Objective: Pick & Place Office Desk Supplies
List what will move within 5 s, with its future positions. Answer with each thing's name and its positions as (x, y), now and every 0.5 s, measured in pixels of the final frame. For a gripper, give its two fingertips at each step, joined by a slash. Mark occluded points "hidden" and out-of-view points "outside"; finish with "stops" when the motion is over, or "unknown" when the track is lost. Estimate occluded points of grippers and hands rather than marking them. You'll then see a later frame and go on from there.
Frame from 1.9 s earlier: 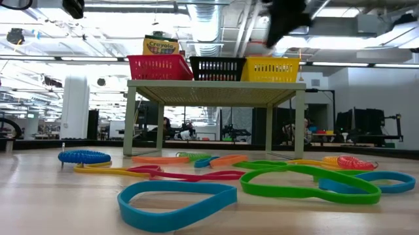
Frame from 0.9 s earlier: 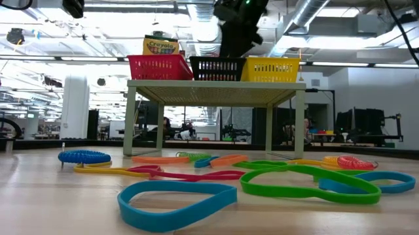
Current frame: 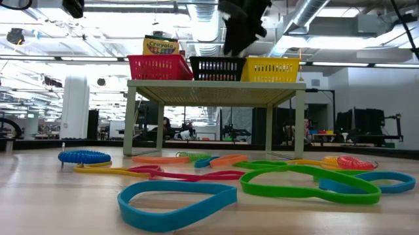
red rubber band: hidden hidden hidden hidden hidden hidden (236, 42) (224, 66) hidden hidden hidden
robot's right gripper: (224, 54)/(231, 57) (281, 31)/(284, 41) outside outside/(409, 229) outside outside (252, 45)/(252, 45) (220, 67)/(221, 67) (228, 53)/(234, 56) (329, 18)/(331, 31) (339, 104)/(348, 114)

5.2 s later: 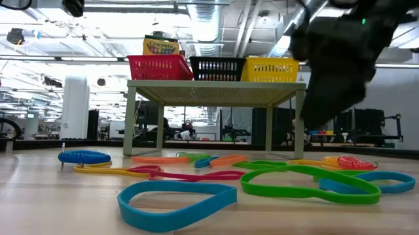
blue spiral keychain: (84, 157) (84, 157) (84, 157) (84, 157) (84, 157) (84, 157) (84, 157) (84, 157) (85, 157) (86, 157) (99, 142)
robot's left gripper: outside outside outside outside outside outside outside (139, 34)/(135, 25) (122, 123)/(117, 117) (99, 152)/(89, 151) (88, 156)/(83, 157)
robot's right gripper: (301, 123)/(309, 131) (302, 175)/(309, 172) (300, 161)/(300, 161) (245, 39)/(245, 39) (223, 39)/(223, 39) (219, 61)/(221, 62) (214, 50)/(225, 56) outside outside outside outside

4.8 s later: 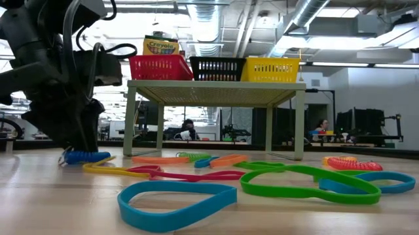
blue spiral keychain: (86, 157) (119, 120) (163, 55) (190, 29) (200, 33) (200, 32) (227, 47) (255, 62) (272, 70) hidden hidden
robot's left gripper: (93, 160)/(84, 162) (98, 135)/(97, 134) (159, 36)/(159, 36) (179, 18)/(179, 17) (187, 24)/(187, 24) (187, 21)/(187, 21) (187, 26)/(187, 20) (187, 27)/(187, 18) (187, 27)/(187, 18) (186, 31)/(186, 22) (186, 30)/(186, 21)
robot's right gripper: outside outside/(301, 1) outside/(256, 11) (203, 20)/(216, 41) (198, 28)/(207, 44) (202, 34)/(203, 36) outside (263, 59)/(263, 60) (260, 66)/(267, 68) (299, 37)/(309, 45) (342, 129)/(357, 133)

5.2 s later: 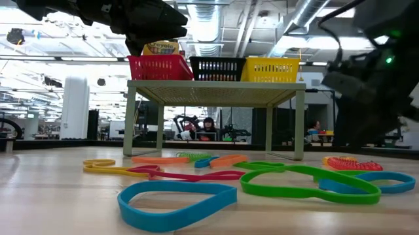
yellow spiral keychain: (339, 161) (340, 161) (338, 129) hidden hidden hidden hidden hidden hidden hidden hidden
red spiral keychain: (354, 164) (354, 164) (354, 164) (354, 164) (354, 164) (354, 164) (354, 164) (354, 164) (344, 144) (319, 93) (294, 42)
robot's left gripper: (186, 30)/(186, 21) (186, 31)/(186, 23) (186, 31)/(186, 23) (186, 31)/(186, 23) (186, 31)/(186, 23) (185, 34)/(185, 25) (184, 32)/(185, 23) (170, 4)/outside outside outside outside
robot's right gripper: (333, 149)/(348, 151) (337, 168)/(343, 168) (336, 144)/(337, 144) outside (272, 28)/(272, 29) (263, 62)/(265, 63) (264, 41)/(273, 48) (327, 75)/(335, 86) (327, 163)/(338, 165) (341, 172)/(342, 172) (291, 64)/(292, 65)

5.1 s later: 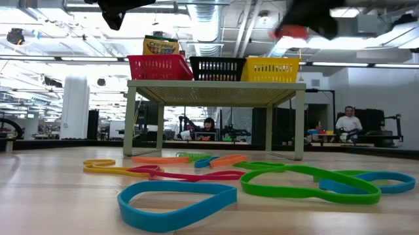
red spiral keychain: (289, 32) (268, 50) (271, 70) hidden hidden hidden hidden hidden hidden hidden hidden
purple spiral keychain: hidden hidden hidden hidden hidden hidden hidden (414, 173) (385, 76) (295, 18) hidden
robot's left gripper: outside (153, 6)/outside (152, 7)/outside outside outside outside (50, 12)/(50, 12) (54, 17)/(54, 17) (96, 44)/(96, 44) (111, 55)/(110, 55) (111, 46)/(111, 45)
robot's right gripper: (275, 35)/(276, 37) (261, 49)/(262, 50) (258, 72)/(262, 73) (267, 19)/(274, 31) (326, 33)/(327, 50) outside outside outside (394, 87)/(394, 87) (302, 24)/(302, 24) (276, 44)/(276, 44)

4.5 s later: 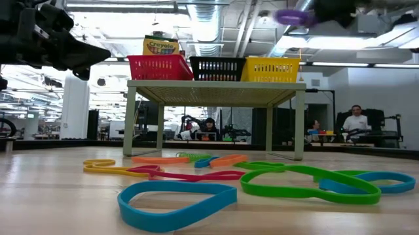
green rubber band: (260, 166) (260, 166) (260, 166) (260, 166) (260, 166) (260, 166) (260, 166) (260, 166) (260, 166) (280, 74) (261, 34)
orange rubber band: (228, 161) (228, 161) (228, 161) (228, 161) (228, 161) (228, 161) (228, 161) (228, 161) (228, 161) (243, 164) (246, 165)
robot's left gripper: (111, 55)/(110, 55) (111, 46)/(111, 45) stops
robot's right gripper: (302, 24)/(302, 24) (276, 44)/(276, 44) (271, 58)/(273, 59) (286, 17)/(284, 28) (363, 108)/(348, 115) (229, 119)/(232, 123) (236, 127)/(239, 130) (261, 177)/(267, 175) (273, 189)/(273, 189) (286, 96)/(286, 96) (255, 10)/(255, 10)

